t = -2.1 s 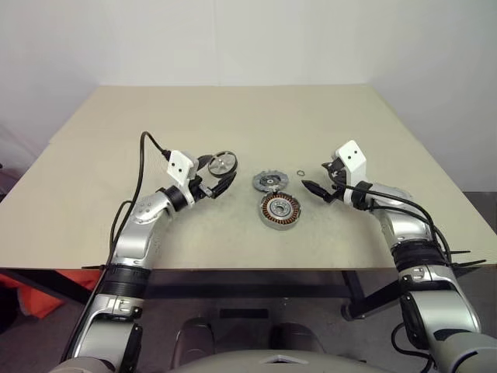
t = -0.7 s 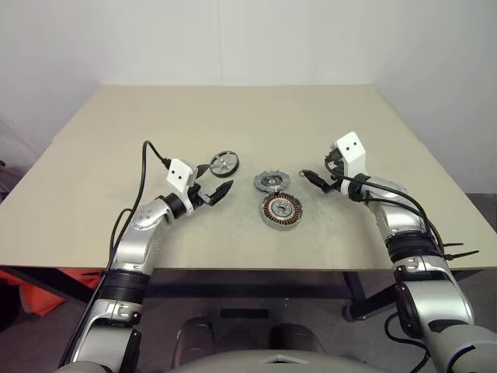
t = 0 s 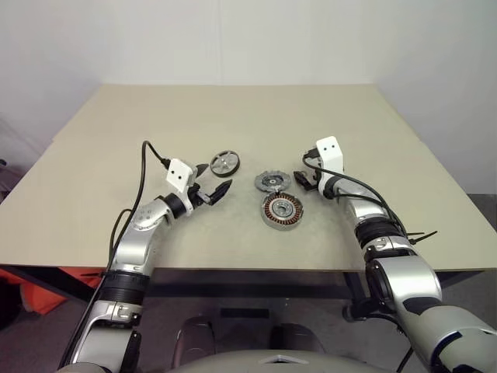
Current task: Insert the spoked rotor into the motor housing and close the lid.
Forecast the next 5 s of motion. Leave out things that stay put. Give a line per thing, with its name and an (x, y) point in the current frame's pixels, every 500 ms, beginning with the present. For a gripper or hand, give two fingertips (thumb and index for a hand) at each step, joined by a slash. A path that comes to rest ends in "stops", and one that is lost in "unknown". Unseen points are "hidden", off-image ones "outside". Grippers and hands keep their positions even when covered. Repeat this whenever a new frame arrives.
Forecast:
small metal washer: (301, 173) hidden hidden hidden hidden hidden hidden hidden (280, 207) stops
right gripper: (294, 172)/(312, 159) (298, 172)/(308, 169) (300, 172)/(304, 170) (292, 177)/(296, 175) (283, 184)/(285, 181) (278, 204)/(280, 201) (276, 207)/(279, 204) (274, 210)/(278, 203) (274, 214)/(284, 194) (281, 203)/(284, 196) (281, 203)/(283, 201)
human hand: outside outside outside outside outside outside outside (440, 136)/(433, 133) (410, 143)/(403, 141) (404, 146)/(397, 142) (404, 147)/(397, 143)

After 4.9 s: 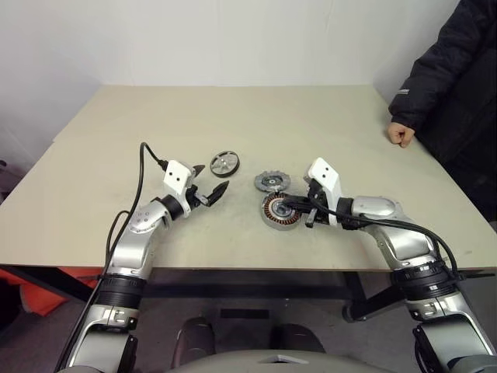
motor housing with copper coils: (281, 211) (281, 211) (281, 211) (281, 211) (281, 211) (281, 211) (281, 211) (259, 215) (225, 216) stops
gray motor lid: (272, 181) (272, 181) (272, 181) (272, 181) (272, 181) (272, 181) (272, 181) (267, 188) (261, 203) (261, 203) hidden
small metal washer: (280, 207) (280, 207) hidden hidden hidden hidden (282, 208) (259, 212) (224, 214) stops
left gripper: (205, 166)/(229, 181) (207, 166)/(230, 182) (206, 167)/(230, 182) (206, 167)/(230, 182) (203, 168)/(227, 182) (190, 171)/(214, 176) (183, 176)/(207, 174) (184, 176)/(207, 174) (182, 176)/(205, 173) (190, 169)/(214, 174) (195, 166)/(219, 176)
right gripper: (282, 202)/(283, 200) (278, 208)/(280, 206) (277, 207)/(279, 205) (276, 206)/(277, 204) (275, 202)/(277, 200) (279, 182)/(280, 179) (281, 169)/(283, 167) (281, 169)/(283, 167) (282, 170)/(283, 168) (264, 194)/(264, 191) (232, 221)/(231, 218)
human hand: (404, 147)/(397, 143) (403, 147)/(396, 143) (403, 147)/(396, 143) (404, 147)/(397, 144) (388, 142)/(382, 140) (306, 116)/(306, 120) (254, 159)/(250, 164) (246, 199)/(241, 200) (298, 116)/(300, 122) (412, 135)/(408, 139) (467, 141)/(461, 141)

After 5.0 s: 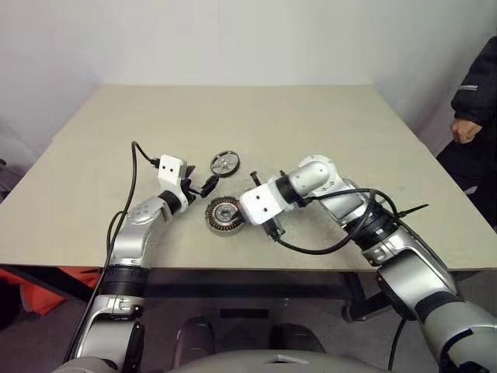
motor housing with copper coils: (225, 216) (225, 216) (225, 215) (226, 212) (237, 202) (264, 187) (275, 187) (274, 191) (273, 195) stops
gray motor lid: hidden hidden (261, 202) (261, 201) (271, 194) (293, 183) (303, 180) (301, 180) stops
small metal washer: (224, 214) (224, 214) (225, 213) (226, 211) (238, 199) (265, 184) (276, 184) (274, 189) (273, 193) stops
right gripper: (232, 221)/(231, 218) (236, 221)/(231, 215) (241, 222)/(233, 215) (240, 221)/(235, 217) (251, 210)/(247, 206) (277, 194)/(273, 190) (289, 194)/(284, 189) (291, 199)/(283, 191) (294, 202)/(281, 190) (290, 193)/(283, 183) (282, 179)/(281, 175)
human hand: (467, 141)/(461, 141) (458, 134)/(452, 134) (453, 132)/(447, 133) (452, 133)/(446, 134) (453, 133)/(447, 134) (454, 133)/(448, 134) (454, 133)/(448, 134) (454, 134)/(448, 135) (455, 135)/(449, 136) (459, 137)/(453, 138) (470, 141)/(463, 142)

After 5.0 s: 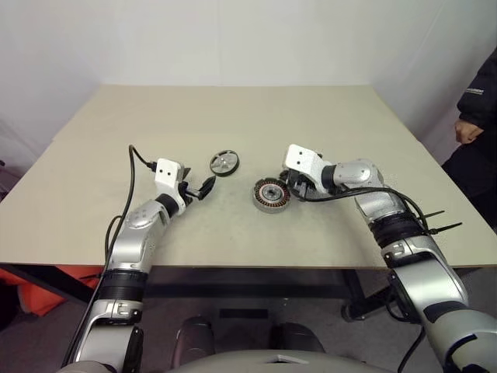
spoked rotor: (224, 164) (224, 164) (224, 164) (224, 164) (224, 164) (224, 164) (232, 163) (239, 162) (239, 162) (239, 161) (234, 164)
left gripper: (190, 168)/(215, 176) (191, 168)/(216, 176) (191, 168)/(216, 176) (191, 168)/(216, 176) (191, 168)/(216, 176) (216, 159)/(222, 161) (229, 153)/(229, 160) (236, 153)/(231, 164) (238, 160)/(237, 164) (238, 161)/(236, 164) (233, 160)/(232, 165)
right gripper: (282, 179)/(281, 175) (266, 184)/(266, 181) (266, 193)/(267, 190) (269, 191)/(269, 189) (266, 181)/(267, 179) (261, 159)/(262, 156) (262, 155)/(264, 152) (262, 153)/(264, 151) (262, 152)/(264, 149) (265, 150)/(266, 148) (310, 185)/(312, 183)

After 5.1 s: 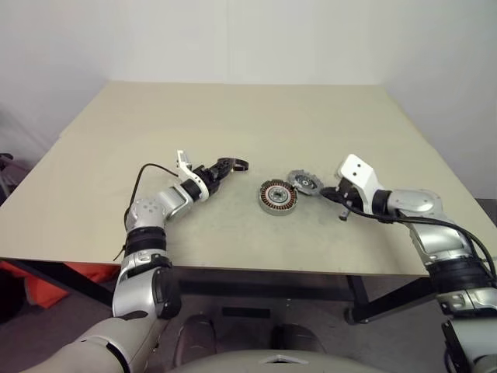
spoked rotor: (233, 165) (234, 179) (233, 181) (236, 181) (237, 181) (238, 180) (251, 172) (268, 168) (287, 190) (286, 191) (281, 190)
left gripper: (232, 160)/(231, 165) (227, 166)/(228, 173) (215, 173)/(214, 178) (216, 177)/(215, 181) (224, 177)/(223, 182) (230, 176)/(229, 180) (241, 168)/(240, 172) (256, 164)/(255, 169) (277, 182)/(276, 187) (277, 183)/(275, 188) (272, 183)/(270, 188)
right gripper: (319, 192)/(321, 190) (312, 180)/(314, 177) (307, 177)/(308, 175) (303, 177)/(305, 174) (303, 176)/(304, 173) (302, 173)/(304, 171) (315, 193)/(316, 191) (327, 214)/(328, 211) (325, 213)/(326, 210) (324, 210)/(325, 207) (323, 206)/(324, 203)

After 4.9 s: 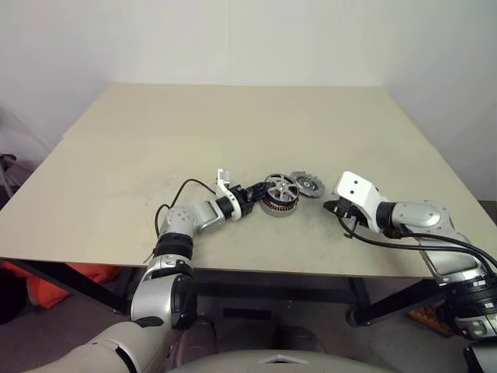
spoked rotor: (281, 190) (282, 194) (276, 195) (274, 197) (272, 197) stops
left gripper: (272, 183)/(270, 187) (273, 186)/(271, 190) (264, 180)/(262, 186) (247, 172)/(246, 176) (227, 179)/(232, 182) (217, 185)/(226, 189) (217, 189)/(226, 193) stops
right gripper: (323, 206)/(325, 204) (321, 204)/(322, 201) (320, 203)/(322, 200) (308, 191)/(310, 188) (289, 180)/(290, 177) (274, 189)/(275, 187) (274, 187)/(276, 185) (277, 183)/(279, 180) (284, 195)/(286, 189) (285, 202)/(288, 193) (285, 208)/(289, 196)

